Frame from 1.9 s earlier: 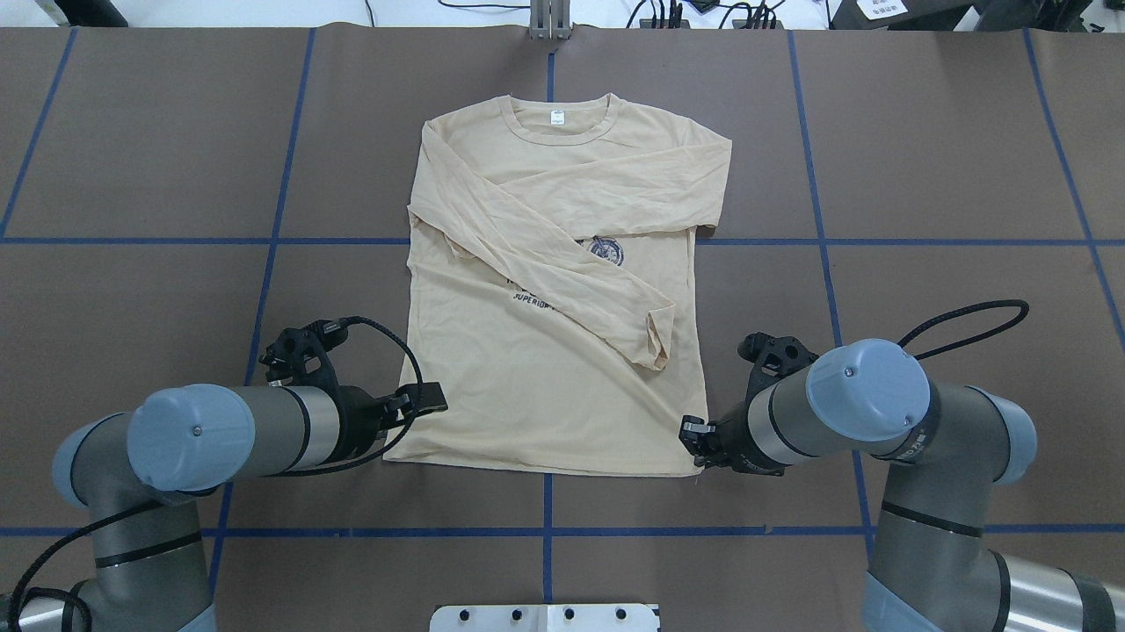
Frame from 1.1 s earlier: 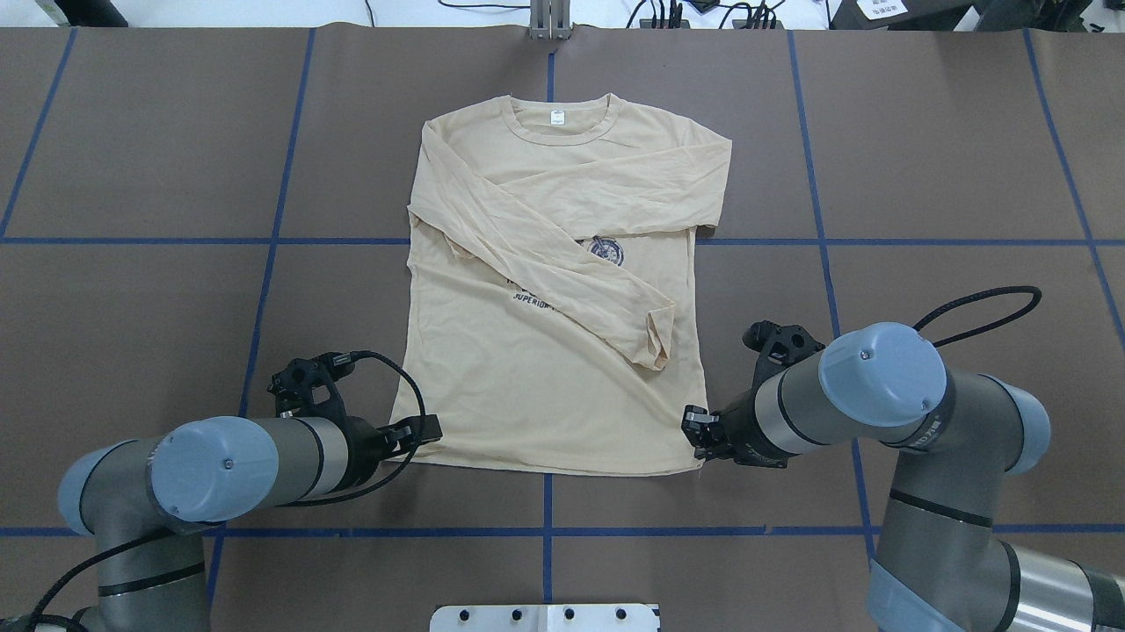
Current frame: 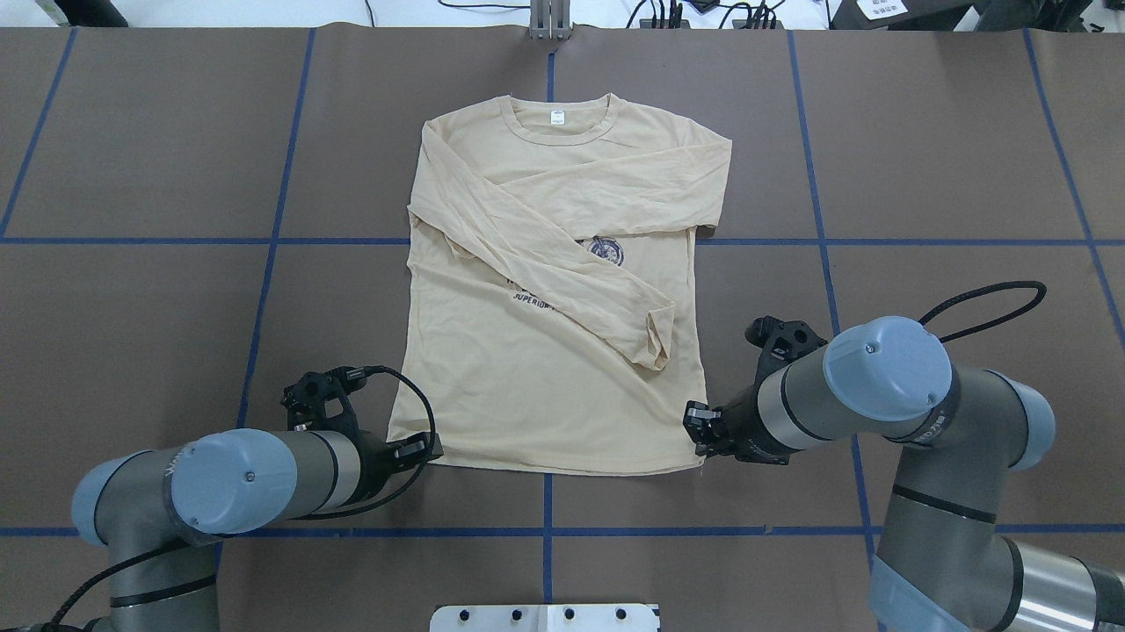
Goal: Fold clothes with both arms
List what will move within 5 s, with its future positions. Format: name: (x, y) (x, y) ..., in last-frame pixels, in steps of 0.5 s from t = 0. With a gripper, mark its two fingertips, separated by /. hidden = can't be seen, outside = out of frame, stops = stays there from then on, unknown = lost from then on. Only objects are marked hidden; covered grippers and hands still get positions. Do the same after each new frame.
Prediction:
cream long-sleeve shirt: (557, 286) (557, 286) (557, 286) (557, 286) (557, 286) (562, 294) (572, 313) (582, 349) (583, 322) (584, 280) (582, 253)
robot's left gripper: (390, 465)/(436, 449) (391, 460)/(434, 446) (386, 458)/(428, 443) (397, 454)/(424, 445) (411, 442)/(412, 441) (408, 442)/(409, 441) (405, 487)/(406, 486) (402, 540)/(403, 539) (422, 477)/(423, 477) (409, 328)/(410, 327) (400, 211)/(401, 210)
robot's right gripper: (701, 449)/(702, 449) (702, 448)/(703, 448) (703, 448)/(704, 448) (705, 448)/(706, 449) (705, 448)/(706, 449) (711, 454)/(712, 455) (736, 490)/(738, 490) (745, 524)/(746, 525) (733, 449)/(734, 449) (729, 325)/(730, 325) (732, 232)/(733, 232)

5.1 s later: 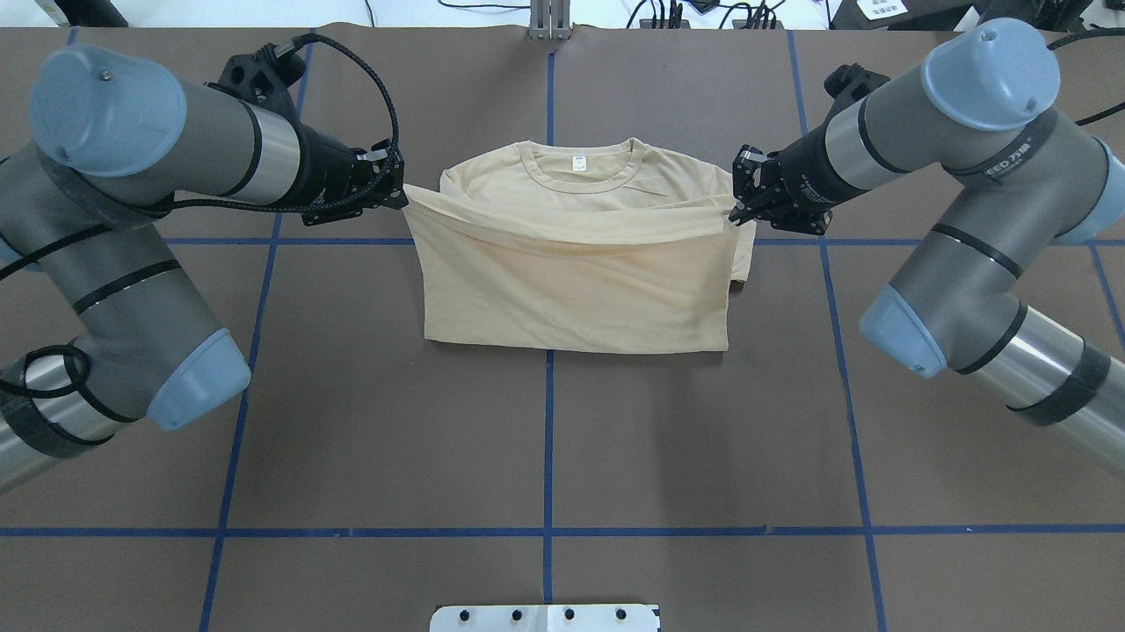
cream long-sleeve shirt: (582, 249) (584, 241) (587, 223) stops
robot's left gripper: (403, 199)/(403, 199) (420, 182)/(421, 182) (427, 143)/(428, 142) (435, 126)/(436, 126) (447, 140)/(448, 139) (448, 159)/(448, 158) (452, 157)/(452, 157) (457, 151)/(458, 151) (434, 148)/(467, 126) (408, 142)/(457, 107) (401, 144)/(451, 109)
robot's right gripper: (735, 216)/(735, 217) (748, 150)/(748, 150) (736, 125)/(737, 125) (731, 139)/(731, 140) (725, 176)/(725, 176) (735, 177)/(736, 178) (736, 172)/(736, 172) (728, 166)/(728, 166) (718, 147)/(746, 166) (724, 154)/(776, 187) (712, 248)/(765, 281)

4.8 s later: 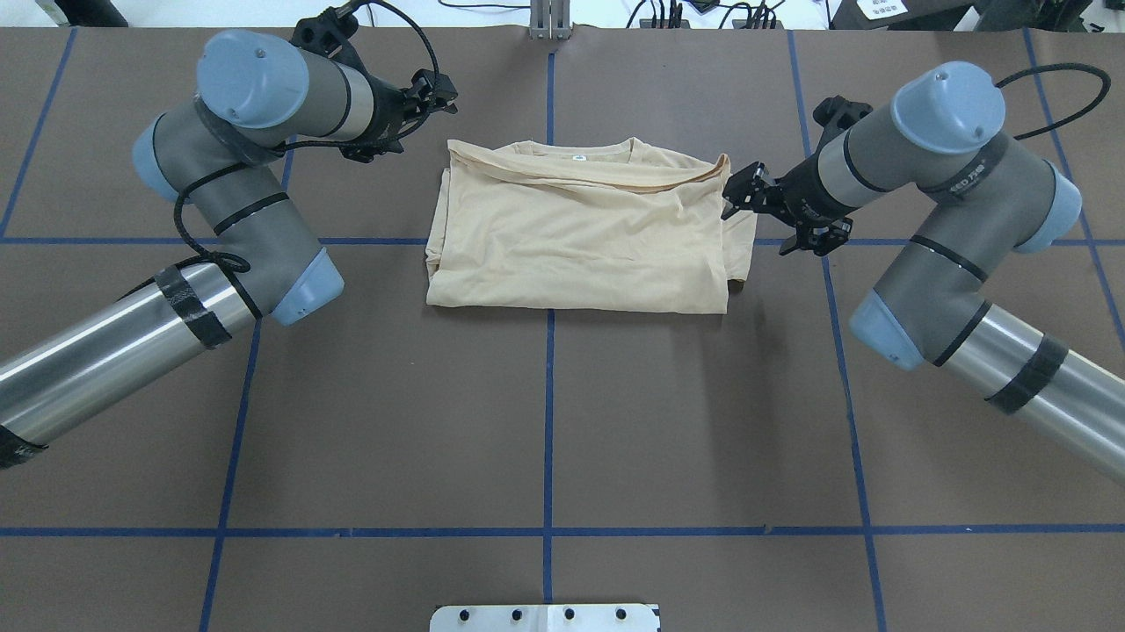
cream long-sleeve shirt: (587, 230) (587, 230) (587, 230) (587, 230) (585, 231) (579, 243) (568, 317) (560, 403) (547, 438) stops
robot's left gripper: (402, 144)/(452, 109) (399, 145)/(449, 109) (398, 147)/(448, 112) (398, 149)/(448, 114) (393, 153)/(443, 118) (392, 152)/(442, 117) (382, 156)/(431, 121) (370, 162)/(419, 127) (368, 166)/(417, 131) (381, 228)/(432, 200) (402, 310)/(455, 288)
robot's right gripper: (725, 218)/(778, 250) (690, 291)/(742, 323) (688, 300)/(739, 330) (696, 291)/(738, 317) (710, 303)/(713, 305) (681, 340)/(682, 340) (611, 451)/(613, 452) (521, 567)/(523, 568) (492, 576)/(521, 586) (488, 467)/(555, 498) (508, 395)/(572, 432)

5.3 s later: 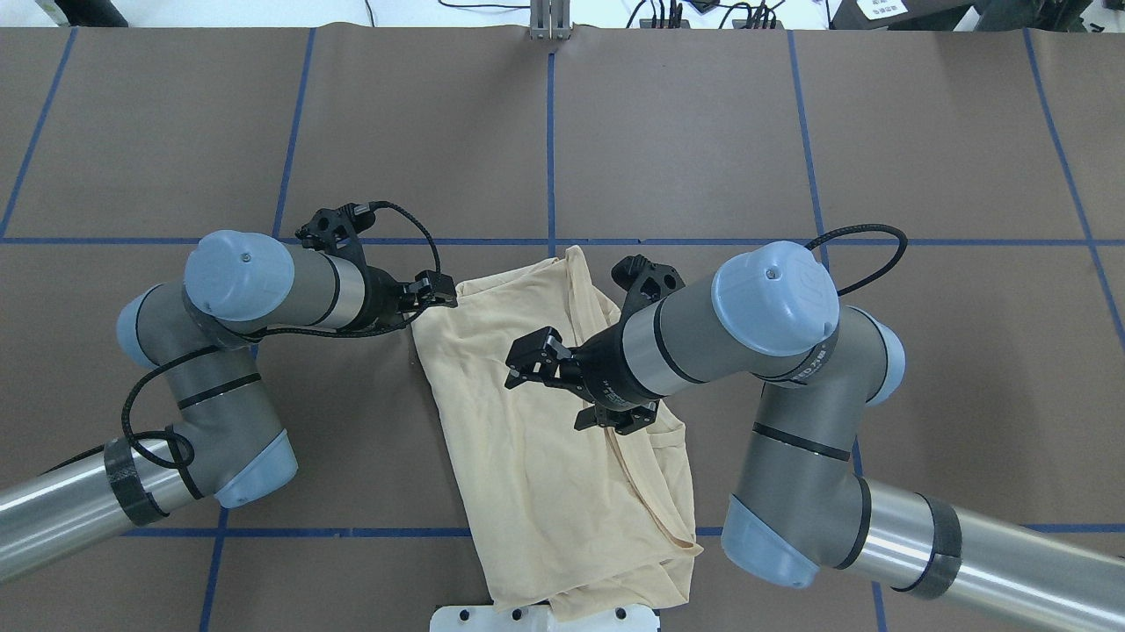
cream long-sleeve shirt: (547, 439) (547, 439) (548, 439) (546, 427) (542, 403) (536, 377) (530, 352) (517, 322) (506, 302) stops
robot's left gripper: (404, 319)/(454, 300) (411, 320)/(447, 307) (416, 318)/(441, 309) (429, 303)/(430, 302) (451, 252)/(453, 251) (474, 204)/(476, 204) (486, 185)/(487, 184) (457, 159)/(458, 158) (436, 144)/(441, 140) (364, 153)/(413, 127) (326, 171)/(377, 145)
robot's right gripper: (511, 384)/(574, 421) (512, 380)/(576, 418) (514, 380)/(578, 418) (521, 380)/(585, 418) (534, 377)/(597, 416) (543, 369)/(606, 408) (552, 360)/(613, 401) (553, 357)/(615, 397) (553, 352)/(614, 392) (561, 348)/(626, 372) (552, 390)/(621, 384)

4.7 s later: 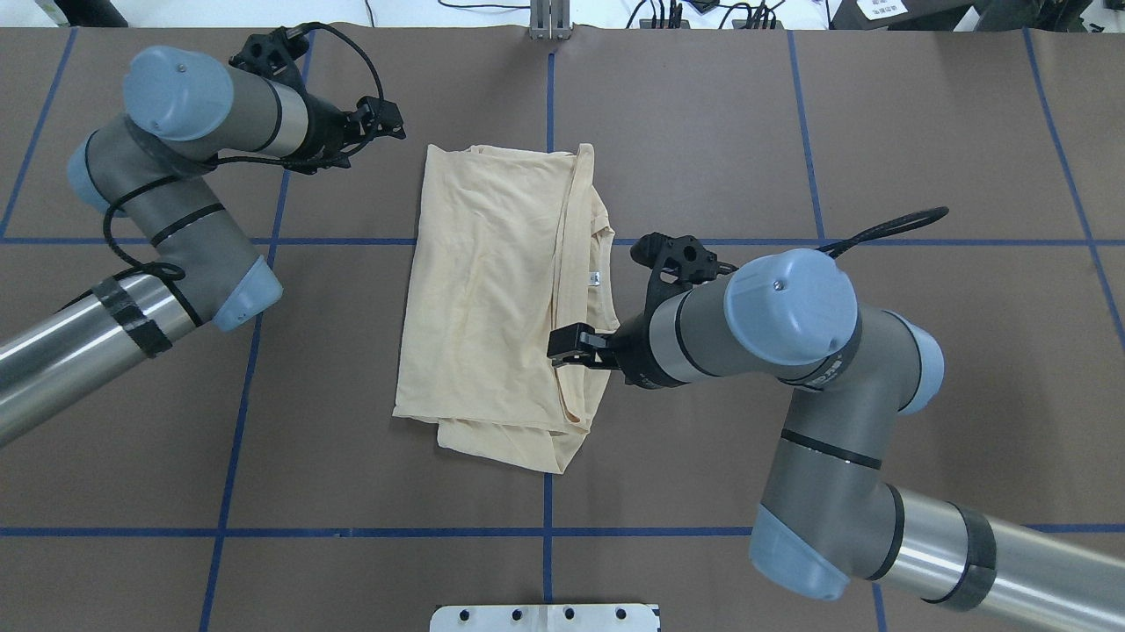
cream long-sleeve shirt: (504, 302) (504, 302) (504, 302) (504, 302) (505, 303) (512, 309) (518, 315) stops
robot's left gripper: (345, 162)/(396, 136) (319, 176)/(369, 150) (312, 183)/(362, 158) stops
robot's right gripper: (556, 364)/(623, 377) (549, 405)/(615, 390) (540, 409)/(595, 387) (549, 409)/(590, 389) (570, 400)/(572, 399) (584, 404)/(585, 403) (623, 419)/(627, 417) (607, 408)/(654, 388) (576, 348)/(639, 326) (579, 314)/(638, 292) (610, 291)/(665, 269)

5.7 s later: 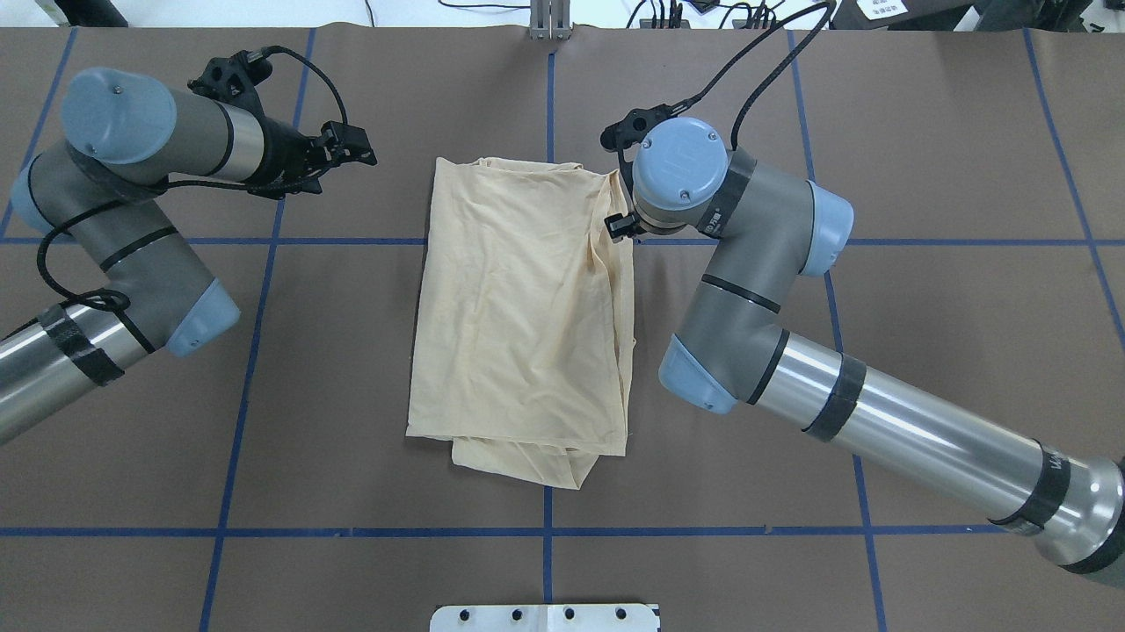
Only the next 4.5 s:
robot's right gripper: (632, 231)/(681, 211) (584, 190)/(625, 182) (594, 214)/(594, 214) (581, 244)/(591, 244) (578, 258)/(612, 254) (589, 257)/(618, 252) (590, 252)/(613, 247) (604, 251)/(604, 251) (628, 256)/(628, 256) (638, 253)/(651, 251)

